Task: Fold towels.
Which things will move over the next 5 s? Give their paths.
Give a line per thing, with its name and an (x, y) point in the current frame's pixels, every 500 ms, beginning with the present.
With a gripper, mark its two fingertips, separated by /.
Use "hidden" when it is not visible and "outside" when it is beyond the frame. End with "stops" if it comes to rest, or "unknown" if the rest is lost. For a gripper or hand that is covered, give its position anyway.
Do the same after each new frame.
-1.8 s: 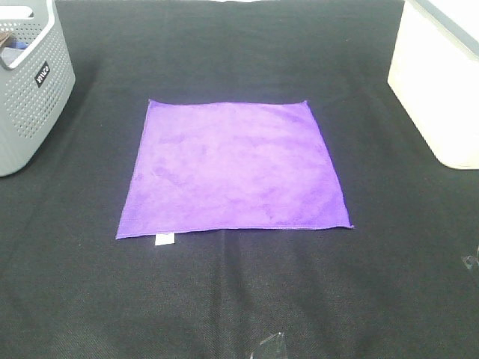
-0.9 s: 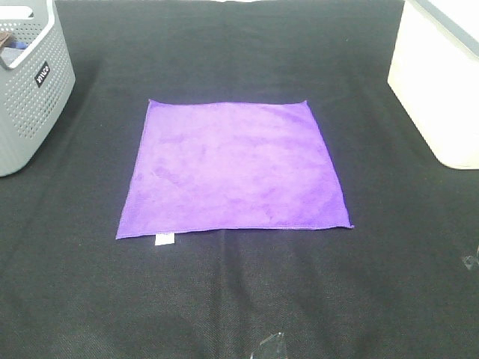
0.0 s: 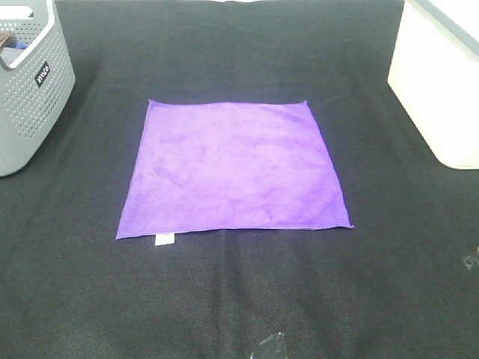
left gripper: outside outside outside outside outside outside (74, 164)/(15, 182) (92, 180)/(38, 201) (117, 201)/(68, 221) (122, 203)/(75, 223) (157, 208)/(109, 224)
right gripper: outside outside outside outside outside outside (398, 148)/(444, 167) (385, 152)/(431, 174) (368, 182)/(409, 206) (360, 189)/(399, 215) (319, 198)/(359, 219)

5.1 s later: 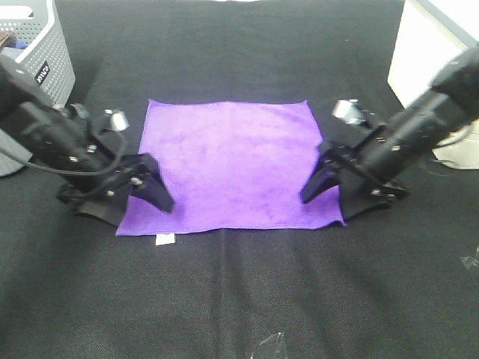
purple towel: (232, 168) (231, 168) (232, 167) (231, 166) (227, 175) (227, 170) (229, 159) (228, 151) stops
left gripper: (171, 210)/(122, 225) (187, 215)/(147, 227) (169, 227)/(164, 230) (166, 229)/(162, 232) (143, 236)/(139, 238) (153, 194)/(149, 195) (173, 139)/(168, 140) (176, 127)/(172, 130) (168, 121)/(155, 124) (162, 112)/(120, 119) (150, 137)/(111, 146)
right gripper: (303, 201)/(344, 220) (276, 206)/(316, 216) (299, 220)/(305, 221) (305, 225)/(310, 225) (307, 225)/(312, 225) (302, 187)/(307, 187) (294, 140)/(299, 140) (286, 121)/(291, 122) (287, 116)/(300, 118) (289, 108)/(327, 116) (293, 105)/(332, 114)

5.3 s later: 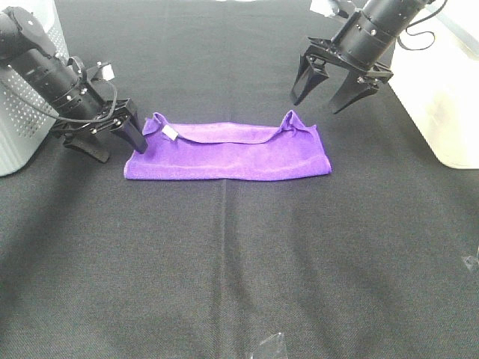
purple towel: (228, 151) (228, 151) (232, 151) (237, 151) (239, 143) (265, 144) (280, 146) (285, 146) stops
left gripper: (143, 151)/(106, 161) (153, 149)/(117, 162) (164, 156)/(144, 164) (173, 164)/(167, 165) (178, 111)/(173, 114) (242, 136)/(237, 138) (307, 124)/(281, 130) (320, 109)/(279, 112) outside outside outside
right gripper: (294, 104)/(334, 112) (294, 104)/(334, 112) (296, 92)/(336, 102) (298, 79)/(339, 90) (323, 82)/(370, 93) (344, 59)/(394, 70) (354, 33)/(407, 47) (363, 28)/(417, 40) outside outside outside

